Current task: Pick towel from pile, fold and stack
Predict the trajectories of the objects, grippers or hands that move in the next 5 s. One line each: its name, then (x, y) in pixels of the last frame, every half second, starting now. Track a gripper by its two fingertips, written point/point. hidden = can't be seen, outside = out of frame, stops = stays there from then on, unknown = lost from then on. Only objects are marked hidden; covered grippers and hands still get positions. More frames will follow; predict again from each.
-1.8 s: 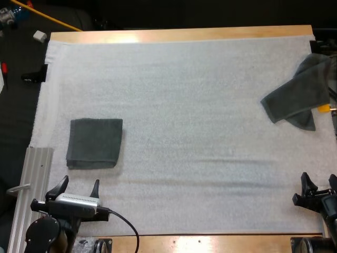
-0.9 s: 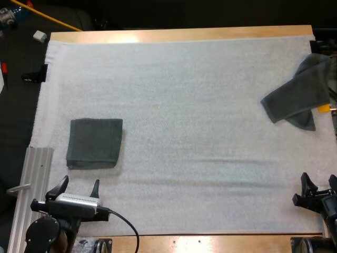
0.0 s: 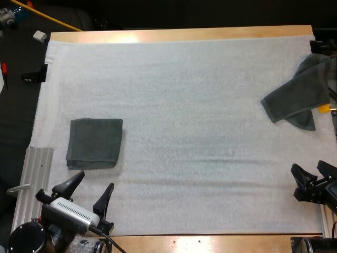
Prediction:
robot's left gripper: (84, 176)/(109, 187) (91, 164)/(116, 176) (94, 162)/(118, 175) (95, 163)/(119, 175) (96, 164)/(120, 176) stops
robot's right gripper: (301, 166)/(331, 155) (297, 126)/(325, 117) (292, 87)/(317, 87) (284, 72)/(304, 80) (280, 76)/(296, 85) (280, 77)/(293, 84) (284, 67)/(284, 67) (280, 65)/(282, 65) (270, 75)/(290, 76) (267, 76)/(285, 78) (269, 77)/(279, 78)

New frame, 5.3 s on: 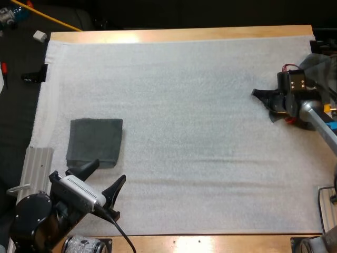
dark gray towel: (301, 94) (296, 92) (256, 118) (222, 143) (201, 162) stops
robot's left gripper: (99, 165)/(122, 177) (99, 165)/(122, 177) (99, 165)/(122, 177) (99, 165)/(122, 177) (99, 166)/(122, 179) (100, 166)/(123, 179) (100, 167)/(123, 180) (105, 175)/(126, 187) (107, 185)/(128, 195) (108, 188)/(129, 199) (110, 190)/(130, 200)
robot's right gripper: (273, 76)/(274, 76) (274, 58)/(275, 57) (245, 84)/(246, 83) (210, 106)/(210, 105) (214, 122)/(215, 121) (218, 95)/(239, 87) (227, 117)/(250, 107) (242, 139)/(264, 129) (236, 151)/(256, 144) (230, 145)/(249, 141) (231, 144)/(242, 142)

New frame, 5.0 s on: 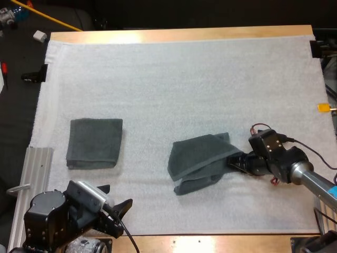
robot's left gripper: (110, 190)/(130, 200) (110, 190)/(130, 200) (129, 187)/(145, 200) (141, 193)/(157, 207) (142, 192)/(158, 207) (143, 189)/(159, 204) (163, 186)/(178, 201) (175, 184)/(190, 198) (178, 183)/(193, 195) (182, 185)/(189, 191) (186, 185)/(186, 185)
robot's right gripper: (231, 144)/(242, 142) (235, 144)/(235, 144) (258, 157)/(259, 156) (245, 151)/(251, 150) (229, 146)/(242, 143) (238, 144)/(238, 144) (247, 149)/(247, 149) stops

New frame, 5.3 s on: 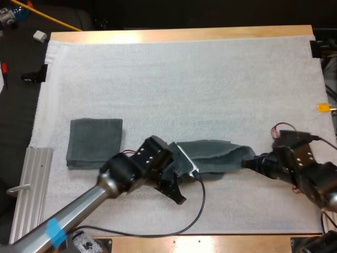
dark gray towel: (207, 160) (209, 168) (212, 177) (207, 176) (202, 167) (202, 160) (203, 155) stops
robot's left gripper: (184, 178)/(184, 179) (174, 173)/(174, 173) (169, 175)/(169, 176) (170, 160)/(171, 160) (168, 126)/(168, 127) (168, 119)/(168, 119) (167, 109)/(174, 112) (157, 95)/(175, 101) (134, 120)/(154, 129) (121, 149)/(141, 158) (124, 175)/(143, 181)
robot's right gripper: (255, 140)/(256, 140) (269, 139)/(269, 139) (277, 152)/(277, 152) (259, 145)/(259, 145) (236, 110)/(236, 110) (237, 99)/(238, 99) (232, 84)/(240, 86) (230, 79)/(248, 78) (255, 116)/(276, 112) (269, 149)/(291, 143) (274, 167)/(296, 161)

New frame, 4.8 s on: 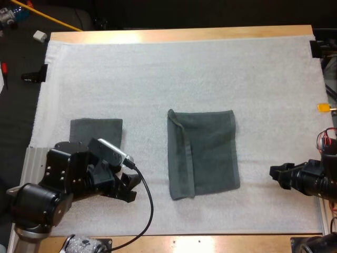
dark gray towel: (203, 153) (203, 153) (203, 153) (203, 153) (203, 153) (203, 154) (204, 156) (207, 158) stops
robot's left gripper: (123, 166)/(142, 174) (126, 183)/(144, 188) (129, 184)/(147, 189) (130, 182)/(147, 187) (131, 182)/(149, 188) (131, 182)/(149, 188) (134, 177)/(151, 183) (155, 188)/(170, 194) (174, 192)/(190, 195) (183, 198)/(198, 198) (187, 199)/(197, 199)
robot's right gripper: (274, 162)/(296, 156) (266, 173)/(285, 167) (250, 172)/(267, 168) (238, 165)/(254, 163) (230, 162)/(245, 161) (228, 166)/(235, 166) (233, 166)/(233, 166) (242, 170)/(243, 170) stops

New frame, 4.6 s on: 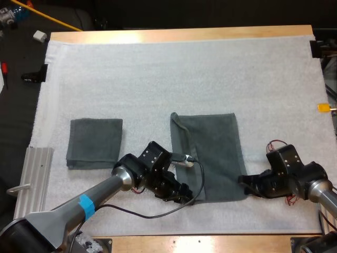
dark gray towel: (209, 159) (209, 159) (211, 167) (212, 168) (212, 159) (212, 154) stops
robot's left gripper: (183, 197)/(199, 198) (189, 199)/(194, 199) (179, 205)/(180, 205) (182, 206)/(182, 206) (179, 167)/(179, 167) (180, 151)/(180, 151) (181, 145)/(181, 145) (181, 139)/(192, 136) (177, 133)/(188, 133) (152, 154)/(167, 157) (140, 177)/(155, 182)
robot's right gripper: (242, 170)/(243, 170) (242, 170)/(243, 170) (249, 176)/(249, 176) (249, 174)/(249, 174) (232, 142)/(232, 142) (235, 123)/(235, 123) (237, 118)/(237, 118) (228, 97)/(241, 103) (232, 105)/(251, 105) (248, 122)/(270, 117) (259, 140)/(283, 134)

